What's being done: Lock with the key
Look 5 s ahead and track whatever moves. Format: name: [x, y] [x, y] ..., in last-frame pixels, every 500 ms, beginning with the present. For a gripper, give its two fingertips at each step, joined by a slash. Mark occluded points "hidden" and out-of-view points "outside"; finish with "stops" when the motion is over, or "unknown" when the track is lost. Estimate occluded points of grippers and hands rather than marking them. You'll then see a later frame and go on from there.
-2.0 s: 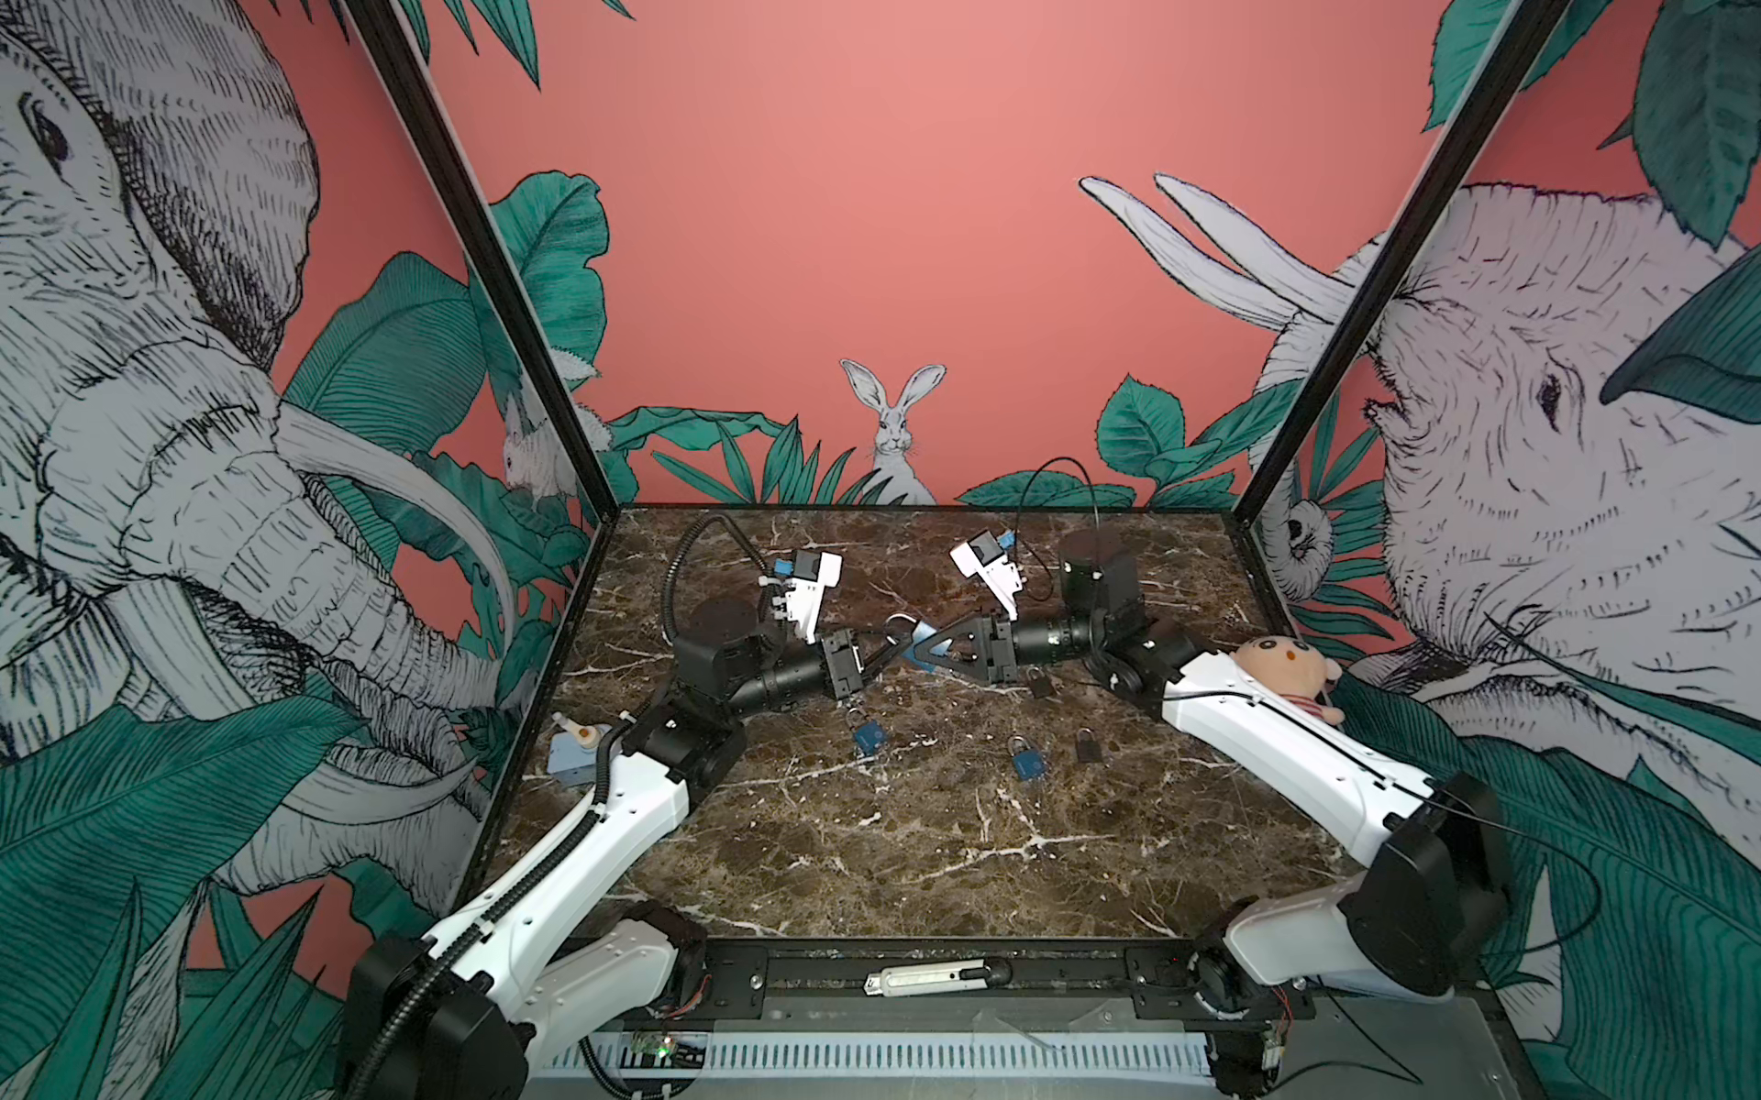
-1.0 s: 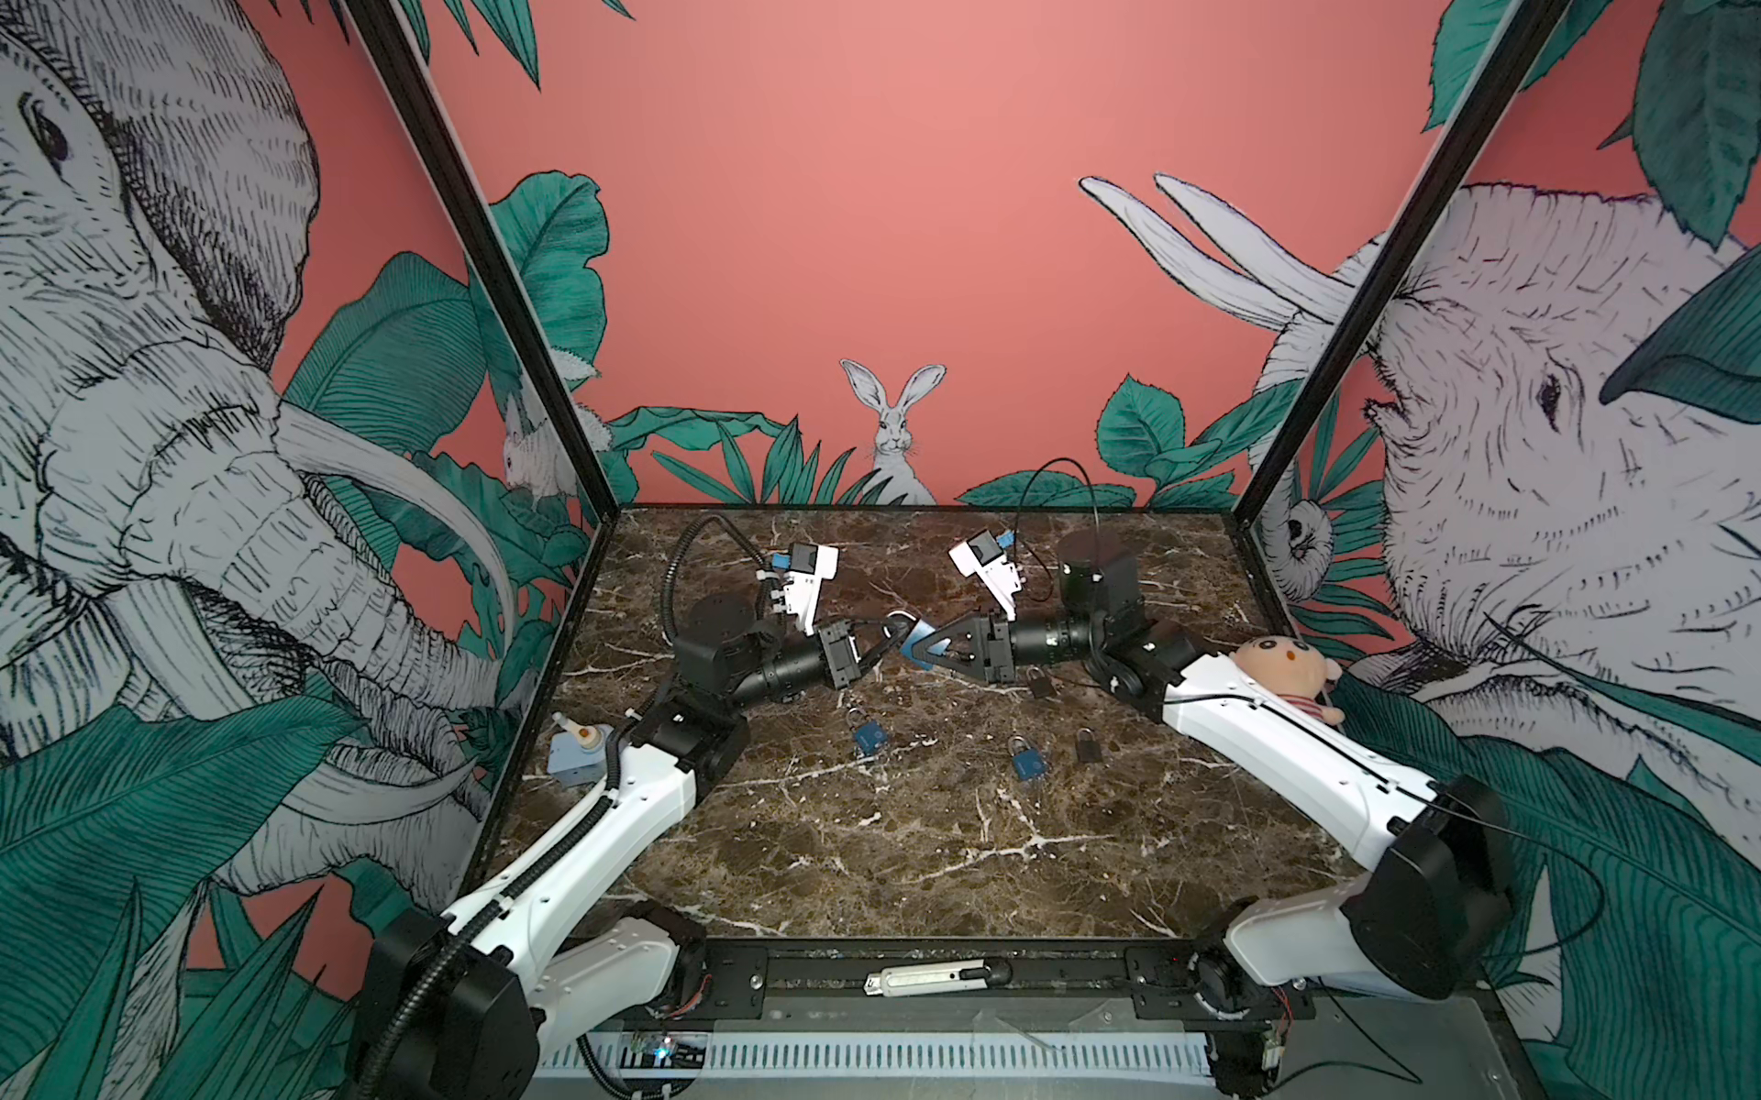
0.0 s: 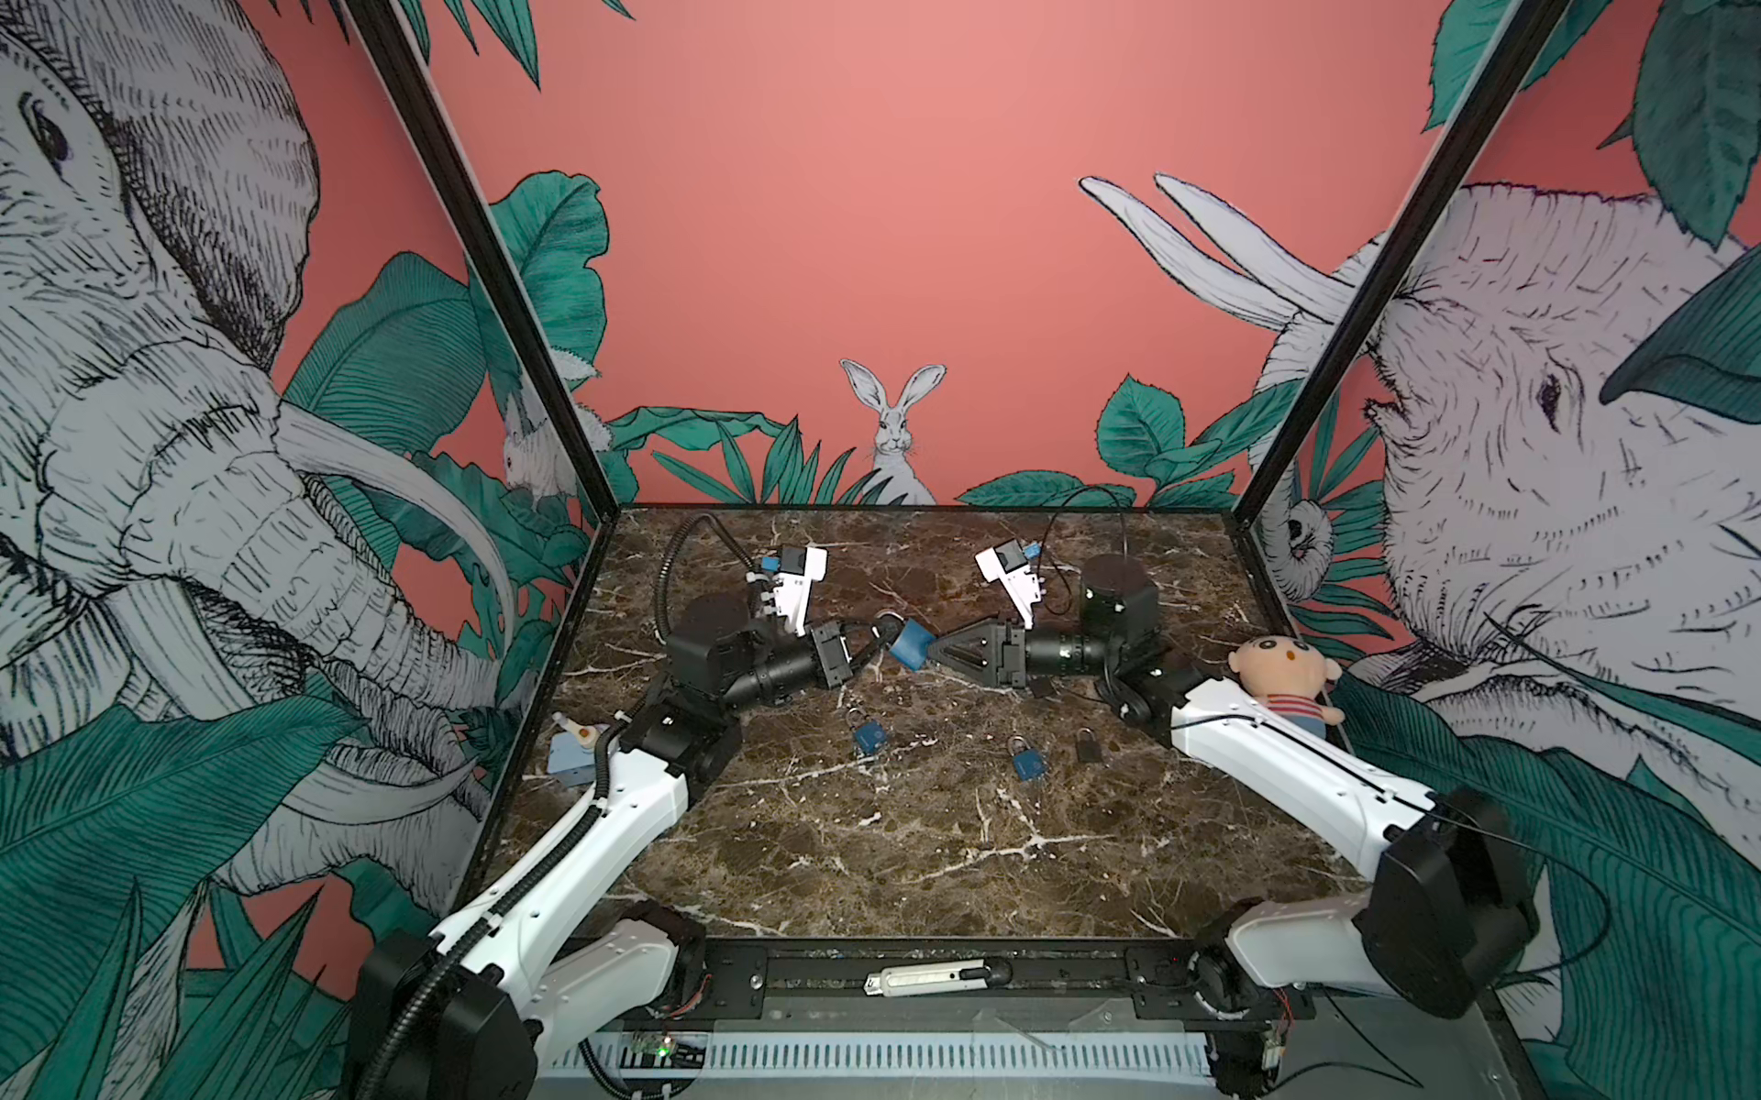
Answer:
large blue padlock: [905, 638] [899, 631] [894, 624] [886, 616] [848, 588] [889, 647] [932, 682] [966, 683] [983, 685] stops
silver key: [933, 652] [927, 646] [921, 640] [916, 635] [930, 630] [989, 640] [1032, 657] [1046, 676] [1044, 682] hidden hidden
robot's left gripper: [892, 626]/[894, 625] [887, 618]/[889, 617] [879, 609]/[881, 608] [865, 600]/[866, 599] [831, 579]/[832, 578] [844, 608]/[845, 608] [928, 670]/[930, 670] [962, 669]/[964, 669] [981, 668]/[983, 667] [983, 671]/[990, 668] [965, 661]/[976, 656]
robot's right gripper: [930, 654]/[933, 648] [929, 655]/[931, 653] [928, 650]/[928, 650] [923, 642]/[923, 642] [945, 645]/[945, 645] [984, 652]/[984, 652] [1052, 663]/[1053, 663] [1054, 683]/[1054, 683] stops

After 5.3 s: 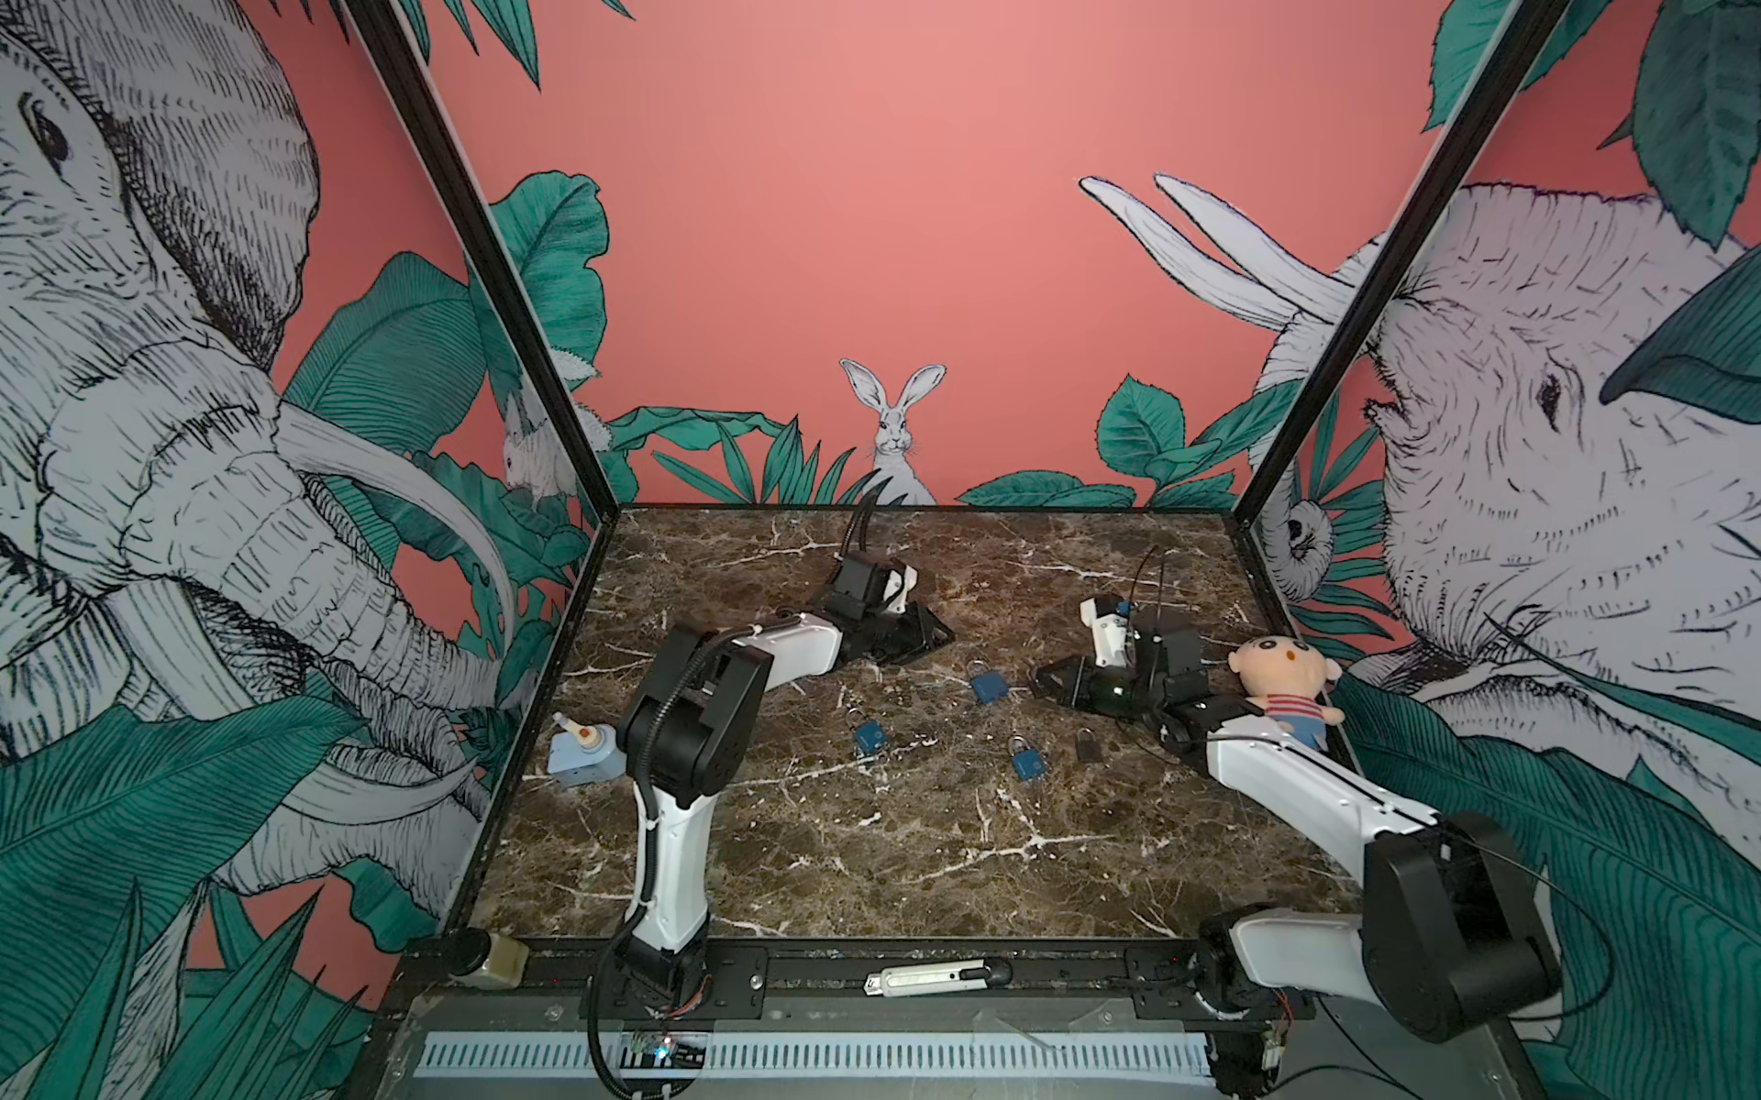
robot's left gripper: [941, 643]/[953, 637] [910, 623]/[923, 618] [896, 630]/[910, 625] [894, 630]/[908, 625] [886, 633]/[900, 628] [856, 639]/[871, 633] [797, 649]/[814, 641] [762, 674]/[780, 665] [752, 686]/[771, 677] stops
robot's right gripper: [1037, 674]/[1037, 674] [1019, 673]/[1019, 673] [1007, 676]/[1007, 676] [1001, 673]/[1004, 674] [1000, 658]/[1006, 660] [980, 675]/[989, 674] [939, 687]/[949, 684] [891, 723]/[905, 715] [863, 735]/[888, 719] [857, 745]/[882, 728] [860, 742]/[875, 731]

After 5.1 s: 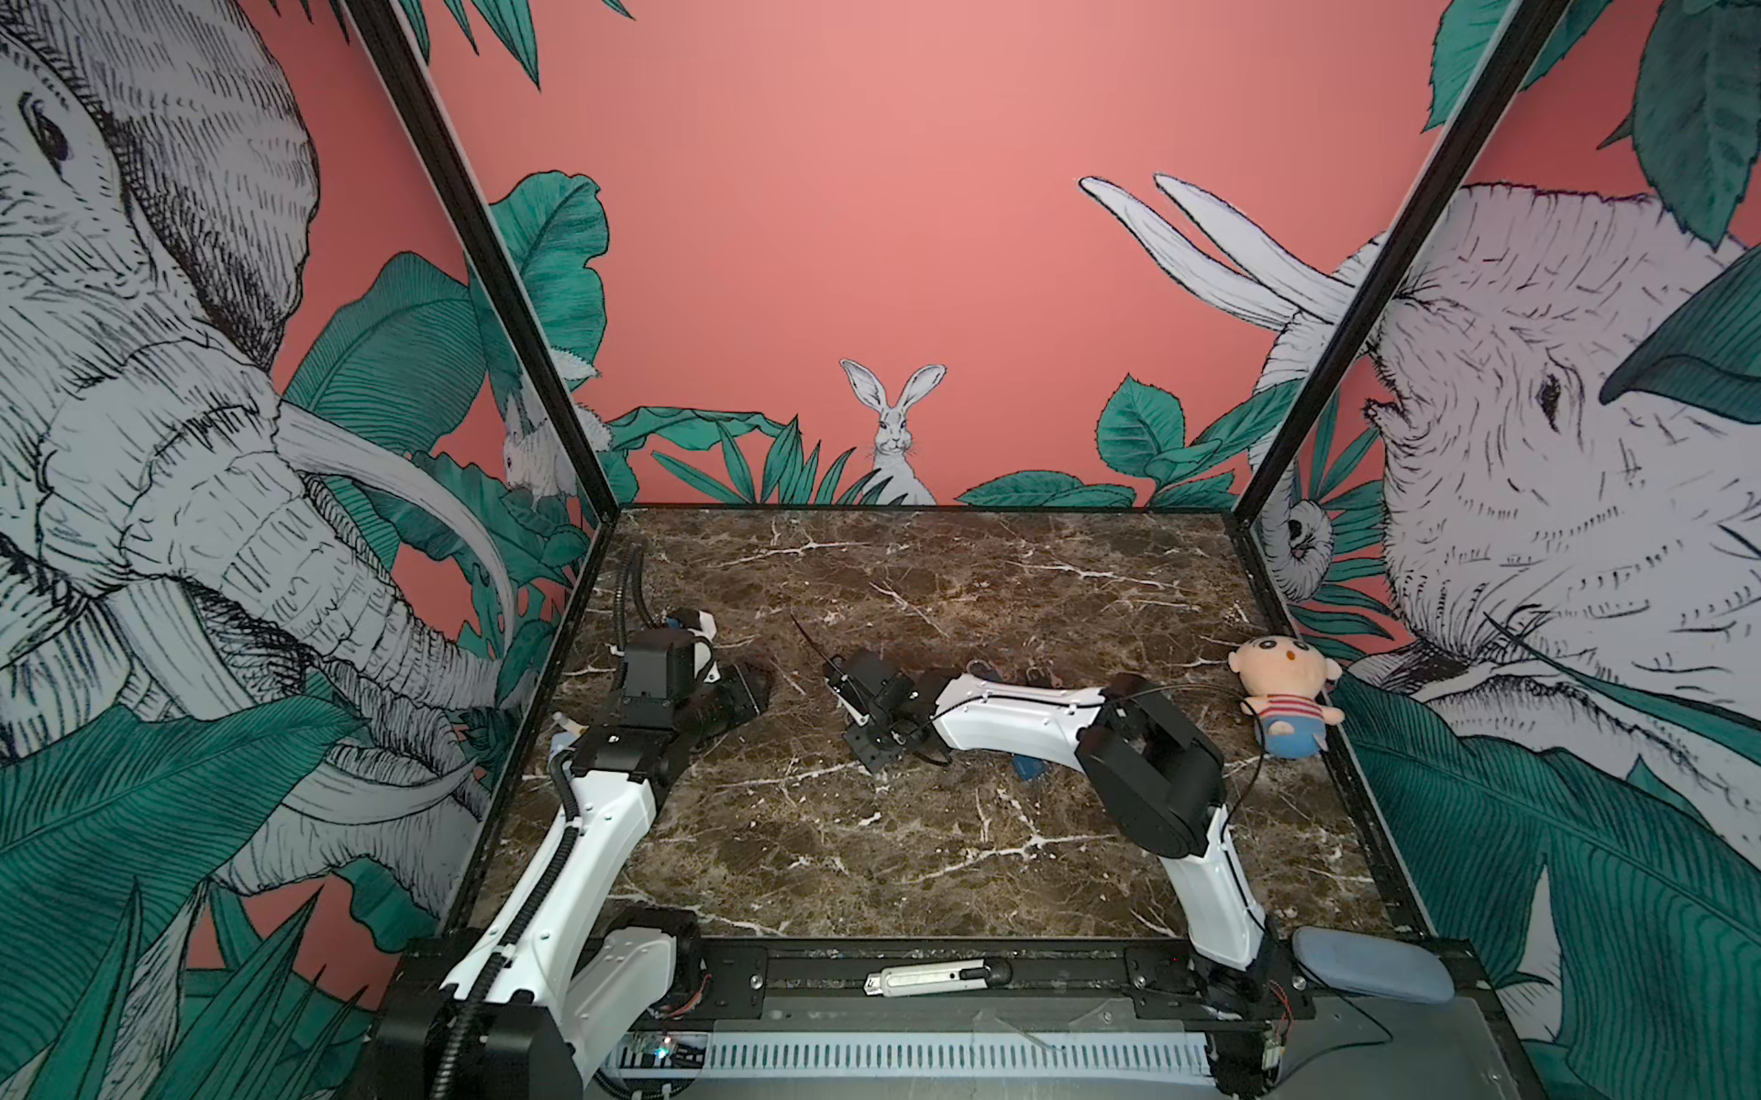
robot's left gripper: [752, 687]/[770, 677] [767, 686]/[784, 677] [813, 683]/[829, 674] [851, 686]/[865, 679] [862, 690]/[875, 683] [866, 689]/[879, 680] [876, 688]/[888, 679] [882, 681]/[894, 672] [885, 679]/[894, 672] [889, 673]/[891, 672] [892, 667]/[893, 665]
robot's right gripper: [860, 742]/[876, 730] [873, 744]/[888, 731] [876, 716]/[892, 704] [880, 715]/[896, 703] [880, 715]/[896, 703] [879, 716]/[895, 703] [879, 716]/[895, 703] [872, 718]/[888, 704] [869, 717]/[885, 703] [870, 719]/[885, 705] [885, 713]/[905, 698]

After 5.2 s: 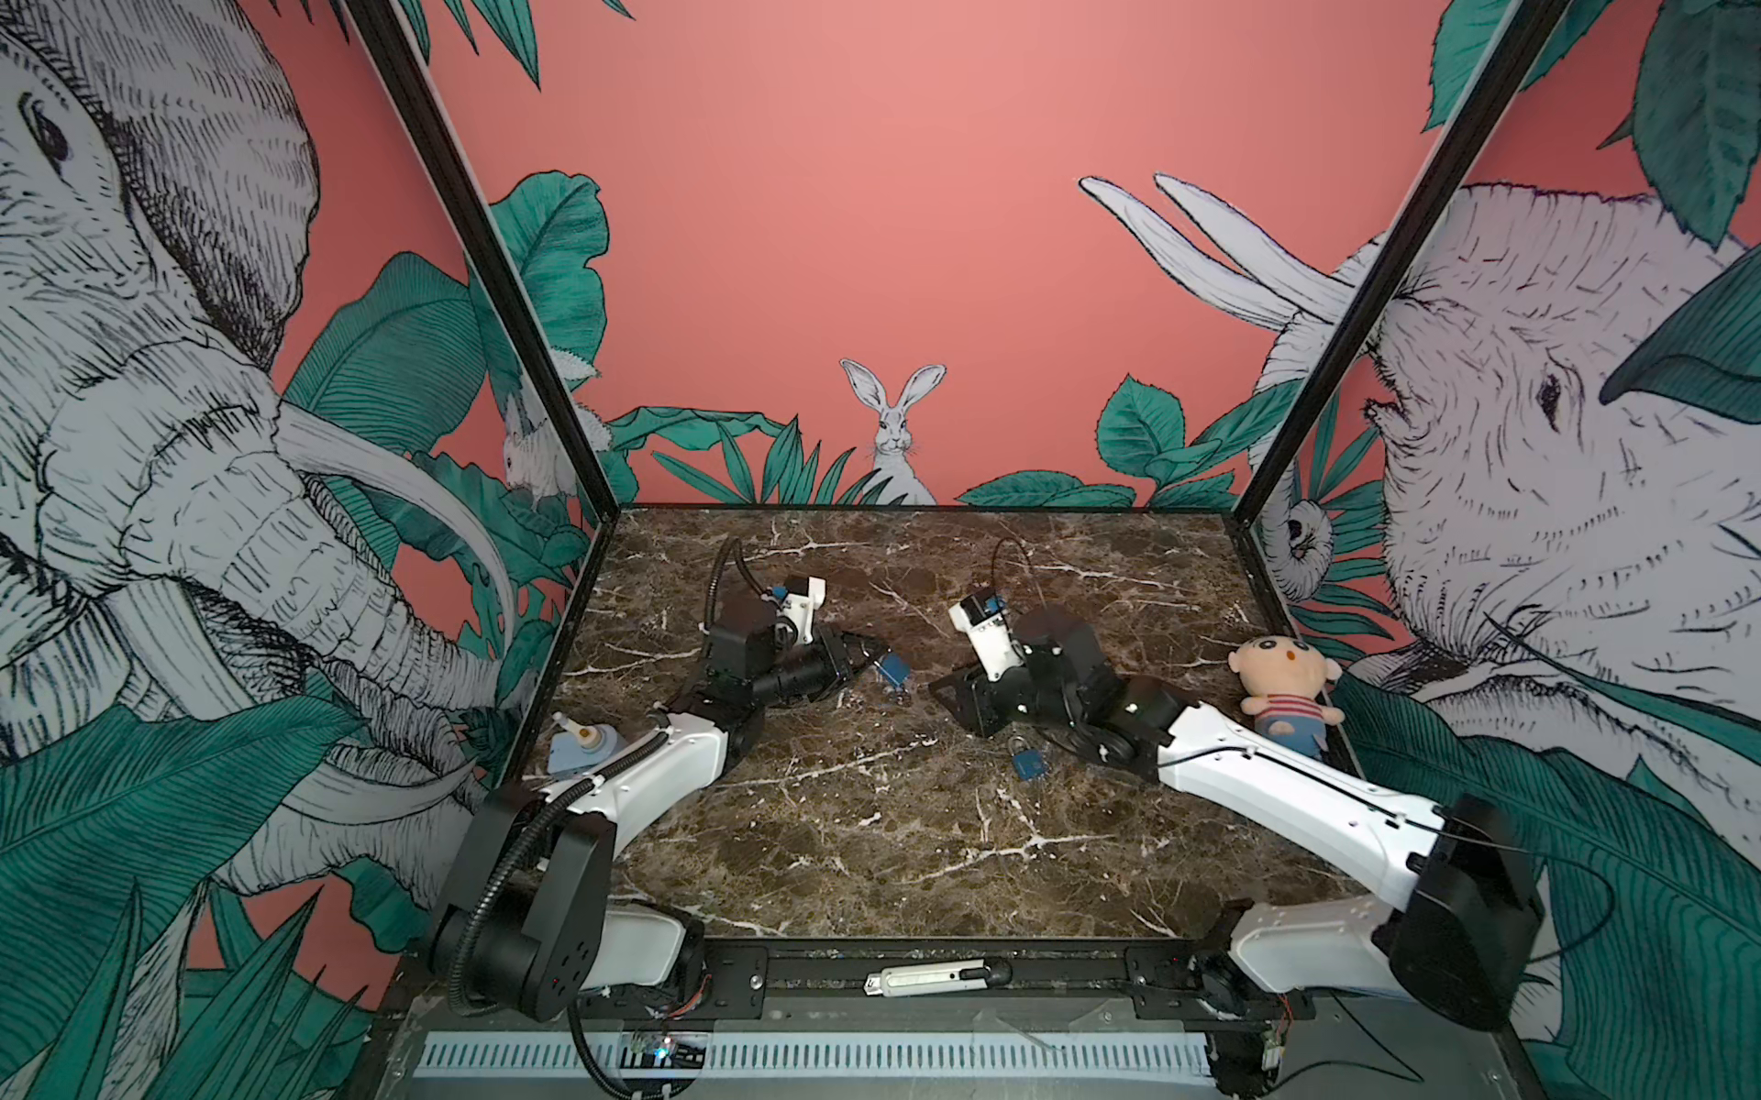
small blue padlock: [889, 668] [897, 654] [919, 632] [923, 631] [926, 630] [926, 630] [933, 640] [944, 665] [933, 660] [919, 665] [915, 658]
small silver key: [908, 687] [916, 674] [941, 654] hidden hidden hidden hidden hidden hidden hidden hidden
robot's left gripper: [885, 646]/[886, 646] [898, 622]/[899, 621] [918, 603]/[919, 602] [922, 601]/[923, 600] [925, 598]/[926, 596] [928, 596]/[928, 595] [921, 593]/[931, 581] [853, 584]/[867, 582] [878, 605]/[895, 608] [890, 620]/[903, 623] [891, 629]/[900, 632]
robot's right gripper: [928, 691]/[947, 680] [935, 685]/[952, 674] [932, 678]/[948, 662] [924, 654]/[938, 640] [922, 646]/[932, 635] [924, 642]/[927, 639] [931, 649]/[934, 646] [947, 682]/[950, 679] [936, 676]/[939, 673] [923, 679]/[925, 676] [922, 669]/[924, 666]

